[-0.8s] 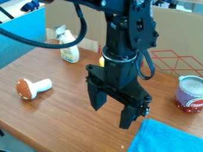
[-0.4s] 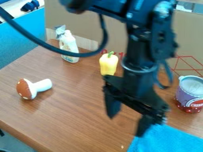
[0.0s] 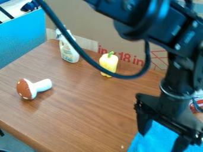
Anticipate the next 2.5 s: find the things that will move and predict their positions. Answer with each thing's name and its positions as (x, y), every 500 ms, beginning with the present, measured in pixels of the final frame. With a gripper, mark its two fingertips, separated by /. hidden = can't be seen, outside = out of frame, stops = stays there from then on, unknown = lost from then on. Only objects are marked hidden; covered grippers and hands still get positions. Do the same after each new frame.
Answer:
blue cloth: (167, 145) (167, 145) (165, 144) (154, 140) (117, 129) (81, 117)
black robot gripper: (143, 136)/(174, 151) (156, 146)/(186, 151) (159, 151)/(189, 151) (144, 147)/(172, 148) (108, 125)/(132, 129) (71, 102)/(92, 110)

